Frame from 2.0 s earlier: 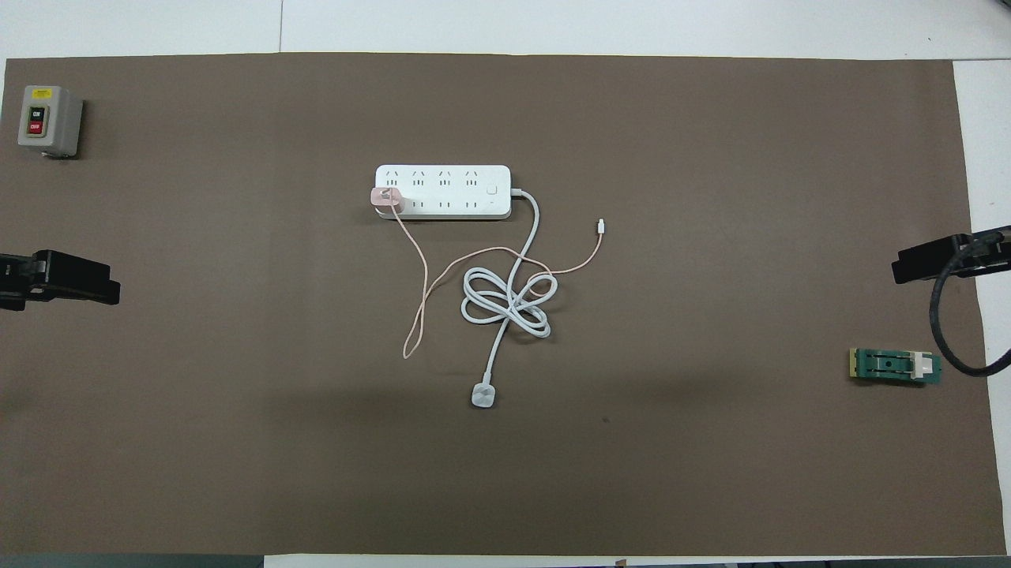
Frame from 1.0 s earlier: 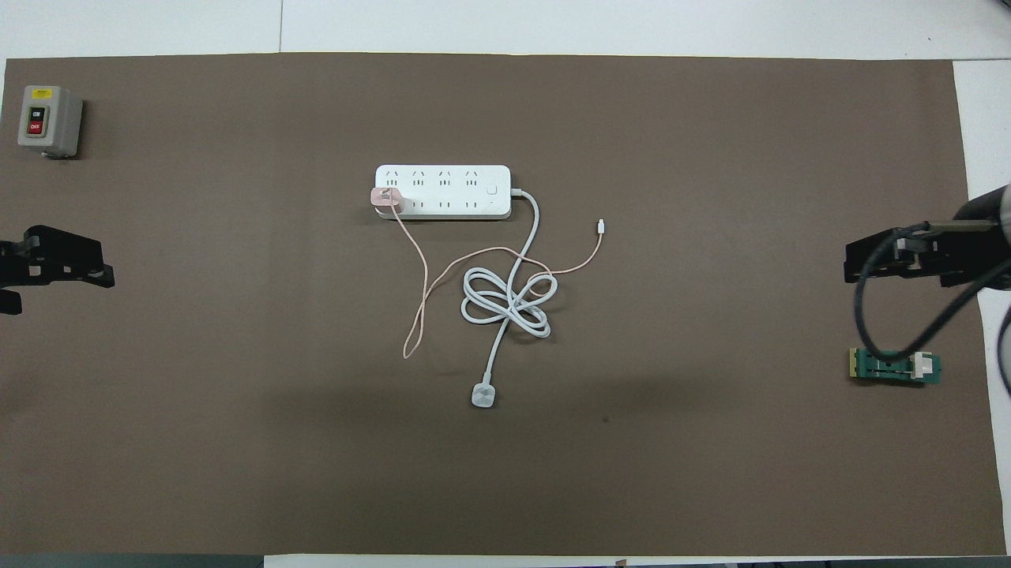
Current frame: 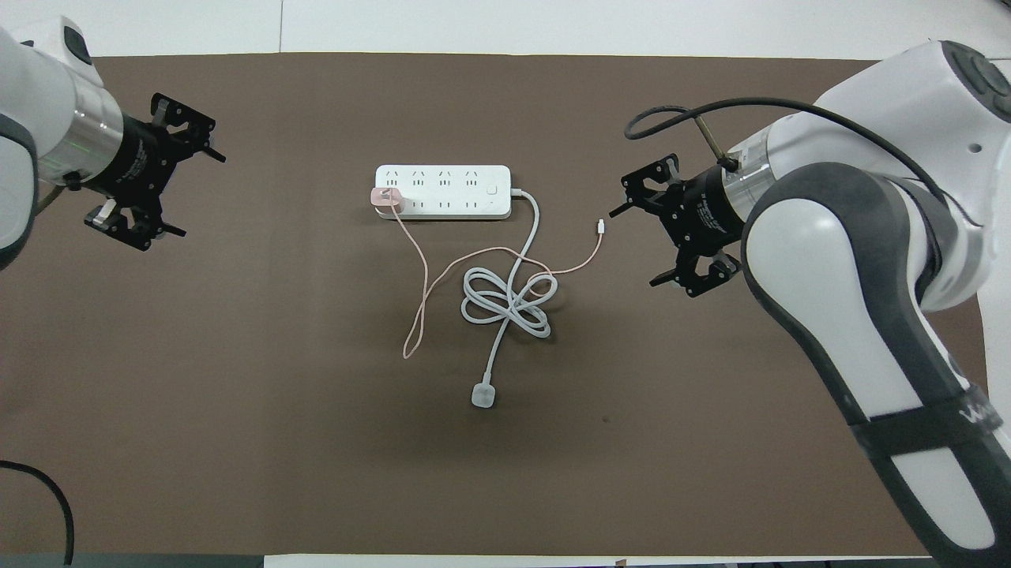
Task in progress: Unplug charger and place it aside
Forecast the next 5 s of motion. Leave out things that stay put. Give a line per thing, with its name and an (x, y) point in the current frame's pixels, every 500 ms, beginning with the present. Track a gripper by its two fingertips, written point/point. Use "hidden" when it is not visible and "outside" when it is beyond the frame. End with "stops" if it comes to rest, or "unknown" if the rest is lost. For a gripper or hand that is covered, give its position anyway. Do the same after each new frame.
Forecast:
robot's left gripper: (238, 141)/(219, 213) (298, 127)/(308, 188) (372, 152)/(376, 209) (376, 154)/(374, 210) (389, 166)/(386, 220) (390, 171)/(387, 225) (391, 177)/(388, 222) (391, 192)/(390, 209) stops
robot's right gripper: (615, 265)/(590, 198) (535, 242)/(527, 183) (502, 231)/(495, 177) (489, 209)/(484, 157) (486, 206)/(481, 154) (480, 211)/(474, 159) (486, 217)/(479, 166) stops

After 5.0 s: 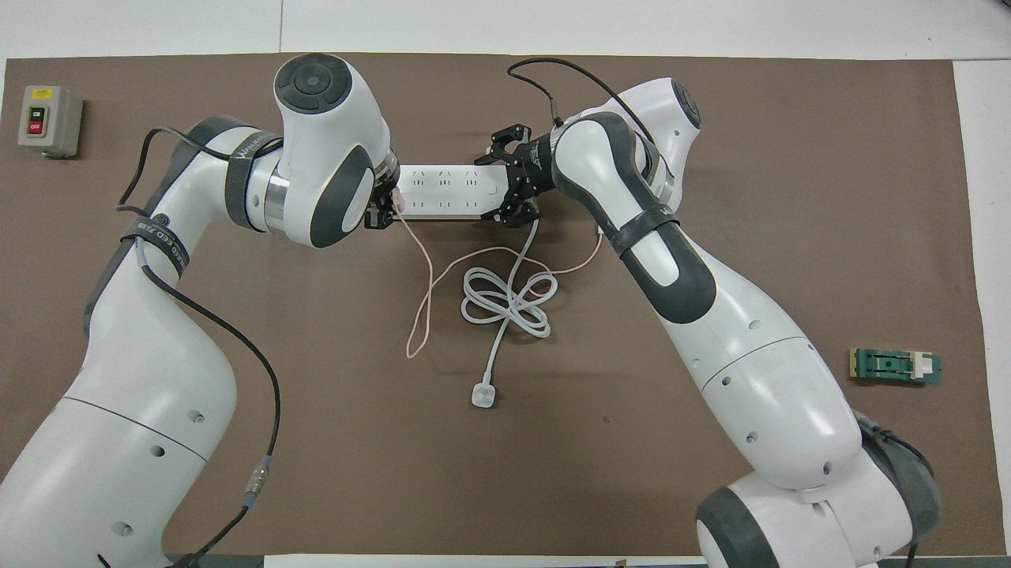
pink charger with cable: (385, 197) (385, 197) (385, 197) (385, 197) (385, 197) (385, 197) (385, 197) (349, 183) (273, 163) (194, 165) (179, 203)
robot's left gripper: (391, 192)/(390, 209) (391, 192)/(389, 209) (390, 192)/(389, 208) (391, 192)/(389, 208) (391, 192)/(389, 208) (390, 192)/(389, 208) (389, 190)/(388, 206) (348, 173)/(345, 192) (306, 158)/(295, 175) (201, 155)/(181, 165) (189, 203)/(171, 206)

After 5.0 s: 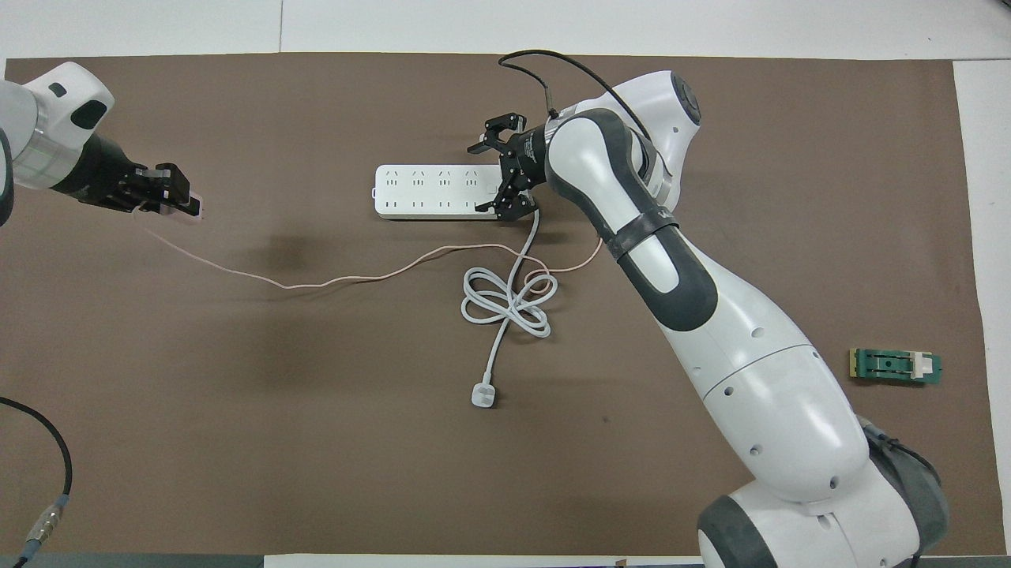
pink charger with cable: (180, 207) (184, 231) (174, 260) stops
robot's left gripper: (192, 207)/(175, 210) (183, 251)/(170, 252) (167, 263)/(129, 265) (101, 219)/(59, 226) (35, 210)/outside (87, 240)/(7, 261) (86, 239)/outside (90, 251)/(3, 273) (90, 260)/(2, 265) stops
robot's right gripper: (479, 208)/(471, 154) (532, 180)/(521, 120) (624, 174)/(604, 108) (751, 175)/(704, 114) (897, 156)/(822, 140) outside/(921, 174) outside/(946, 244) outside/(936, 253) stops

